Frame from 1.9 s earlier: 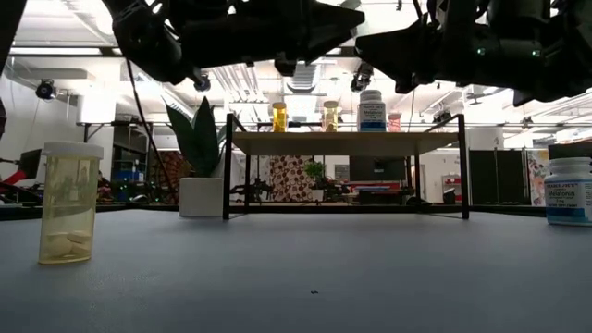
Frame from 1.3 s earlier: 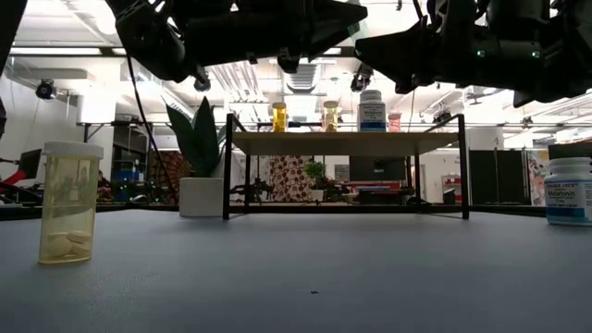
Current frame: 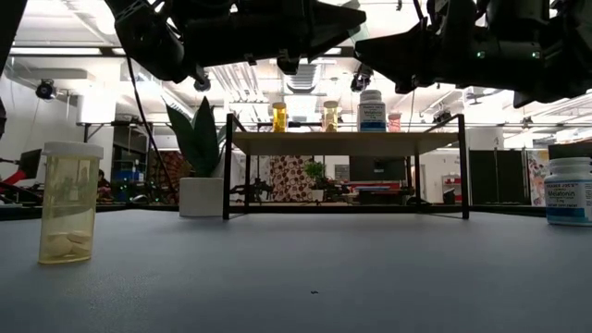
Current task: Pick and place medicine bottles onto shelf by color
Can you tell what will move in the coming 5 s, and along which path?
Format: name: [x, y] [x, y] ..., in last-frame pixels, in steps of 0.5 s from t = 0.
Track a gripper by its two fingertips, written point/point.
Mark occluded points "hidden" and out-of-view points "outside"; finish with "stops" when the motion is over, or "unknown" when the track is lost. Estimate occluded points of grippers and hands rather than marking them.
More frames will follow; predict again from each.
green pill bottle: [358, 27] [358, 26] [357, 26] [356, 26] [362, 32] [380, 37] [368, 42] [356, 48] [351, 49] [351, 48] [348, 53]
robot's left gripper: [354, 23]/[358, 15] [354, 23]/[357, 16] [353, 28]/[359, 18] [353, 30]/[359, 22] [352, 39]/[356, 32] [337, 45]/[340, 37] [342, 60]/[346, 52] [342, 51]/[345, 44] [343, 49]/[344, 45] stops
robot's right gripper: [357, 49]/[355, 53] [357, 47]/[356, 52] [358, 47]/[356, 52] [356, 42]/[354, 48] [361, 47]/[359, 52] [385, 57]/[382, 64] [349, 75]/[348, 80] [350, 69]/[349, 74] [350, 69]/[349, 74] [349, 71]/[348, 78] [351, 71]/[348, 85]

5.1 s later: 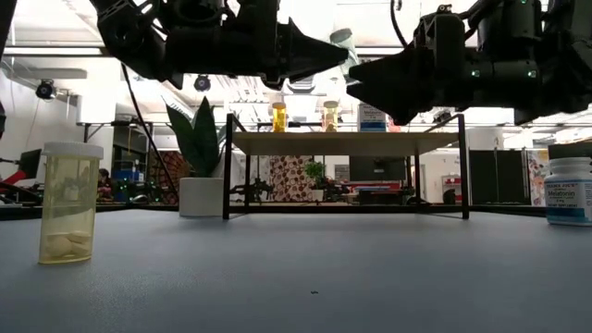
green pill bottle: [348, 55] [335, 97] [333, 105] [335, 104] [352, 98] [394, 84] [407, 99] [410, 117] stops
robot's left gripper: [340, 55]/[341, 52] [326, 104]/[328, 104] [328, 98]/[330, 97] [328, 98]/[330, 97] [328, 98]/[330, 97] [306, 84]/[306, 83] [291, 32]/[291, 31] [276, 33]/[276, 31] stops
robot's right gripper: [351, 74]/[348, 89] [364, 84]/[362, 98] [336, 82]/[337, 91] [334, 83]/[336, 88] [335, 83]/[335, 87] [384, 69]/[384, 77] [408, 73]/[413, 77] [403, 106]/[409, 109] [400, 113]/[409, 116] [403, 97]/[414, 101] [402, 86]/[406, 87]

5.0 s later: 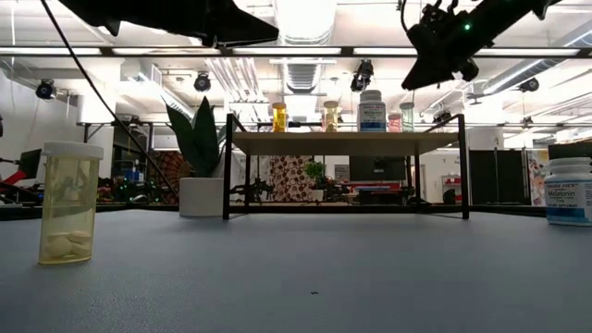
pale yellow pill bottle: [69, 203] [69, 203] [69, 203] [69, 203] [69, 203] [70, 202] [90, 163] [138, 66] [210, 63] [245, 81] [250, 96]
robot's left gripper: [275, 34]/[275, 32] [267, 18]/[263, 7] [234, 28]/[231, 9] [137, 61]/[113, 31] [109, 134]/[50, 109] [86, 167]/[39, 157] [79, 154]/[49, 146] [132, 48]/[114, 31] [233, 42]/[225, 33] [249, 73]/[245, 70] [253, 91]/[251, 90]
robot's right gripper: [402, 86]/[406, 87] [390, 37]/[390, 38] [409, 12]/[409, 12] [412, 10]/[412, 11] [414, 19]/[414, 19] [414, 19]/[414, 19] [414, 19]/[414, 19] [415, 21]/[415, 21] stops

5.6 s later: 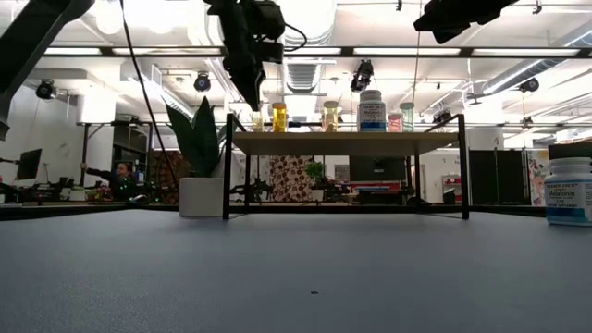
pale yellow pill bottle: [257, 115] [258, 121] [257, 124] stops
robot's left gripper: [256, 111]/[254, 111] [256, 117]/[254, 117] [256, 117]/[254, 116] [253, 121]/[251, 121] [254, 123]/[252, 122] [252, 121]/[249, 120] [250, 87]/[249, 85] [263, 27]/[255, 7] [69, 26]/outside outside outside
robot's right gripper: [417, 25]/[417, 26] [418, 27]/[417, 27] [418, 27]/[417, 27] [418, 27]/[417, 28] [418, 27]/[417, 28] [418, 28]/[417, 28] [418, 29]/[418, 29] [415, 59]/[415, 59] [414, 62]/[414, 62] stops

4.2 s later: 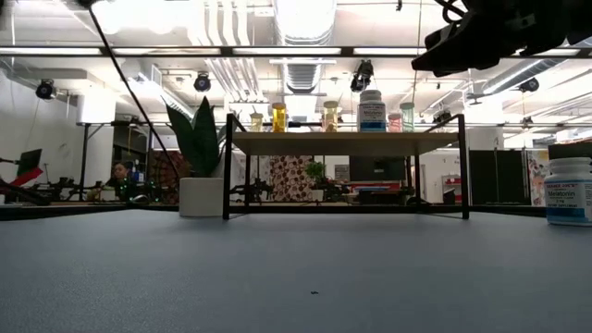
amber pill bottle: hidden hidden hidden hidden [26, 11] [212, 2] [255, 51] [249, 96] [251, 115] stops
robot's left gripper: outside outside outside outside outside outside [254, 49]/[252, 46] [247, 94]/[245, 93] [250, 111]/[247, 110] stops

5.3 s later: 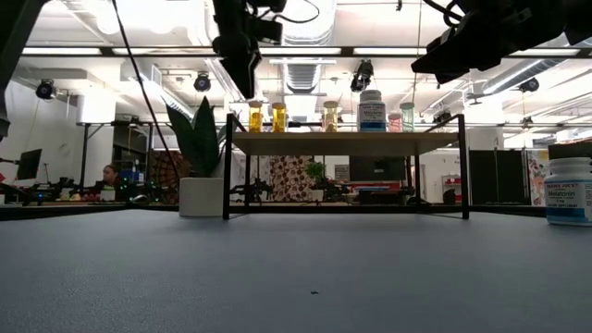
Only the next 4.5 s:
robot's left gripper: [251, 100]/[247, 100] [255, 88]/[254, 89] [256, 102]/[256, 102] [255, 102]/[254, 102] [253, 96]/[253, 96] [257, 96]/[257, 96] [257, 99]/[257, 99] [251, 104]/[251, 104] [251, 100]/[250, 100] [256, 104]/[256, 104]

